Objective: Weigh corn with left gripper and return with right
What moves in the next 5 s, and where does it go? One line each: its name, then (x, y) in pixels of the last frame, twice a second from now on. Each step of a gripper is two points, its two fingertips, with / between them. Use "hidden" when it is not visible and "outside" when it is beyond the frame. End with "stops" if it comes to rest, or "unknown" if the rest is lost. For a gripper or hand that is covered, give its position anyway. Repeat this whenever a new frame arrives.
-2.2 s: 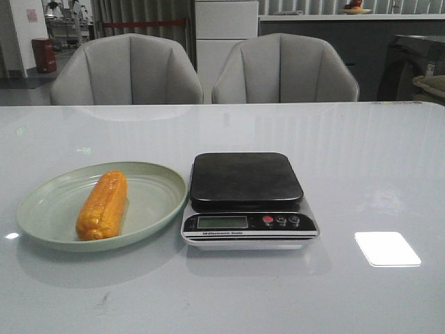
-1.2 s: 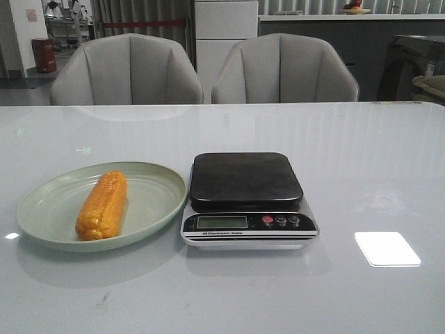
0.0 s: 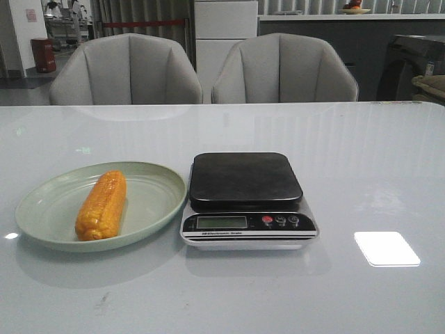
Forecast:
orange corn cob: (102, 206) (102, 206) (102, 206) (102, 206) (98, 208) (124, 183) (190, 137) (228, 150) (241, 168) (238, 168) (237, 168)
robot's left gripper: outside outside outside (71, 146)/(114, 147) (88, 199)/(130, 201) (111, 213)/(135, 211) (195, 144)/(217, 139) (236, 167)/(259, 161) (240, 174)/(279, 162) (219, 137)/(261, 128) (136, 65)/(182, 59)

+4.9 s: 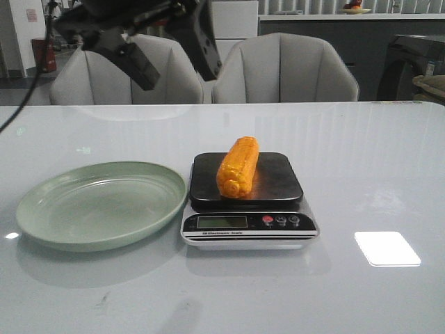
robot's left gripper: (167, 88)/(212, 81) (24, 8)/outside outside stops
robot's right gripper: outside outside outside outside outside outside outside outside outside (313, 84)/(376, 91) (237, 104)/(295, 114)

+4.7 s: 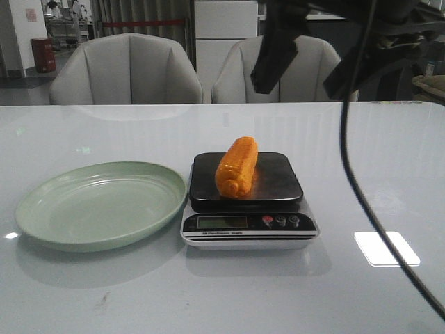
orange corn cob: (237, 168) (237, 168) (237, 167) (236, 158) (151, 145) (121, 166) (104, 195) (98, 207) stops
robot's right gripper: (268, 97)/(328, 104) (225, 120)/(280, 128) (205, 162)/(257, 169) (215, 175)/(251, 179) (129, 149)/(168, 158) (75, 204)/(117, 211) (96, 190)/(146, 201) (161, 139)/(213, 137) (238, 62)/(283, 61) (295, 35)/(346, 34) (398, 11)/outside

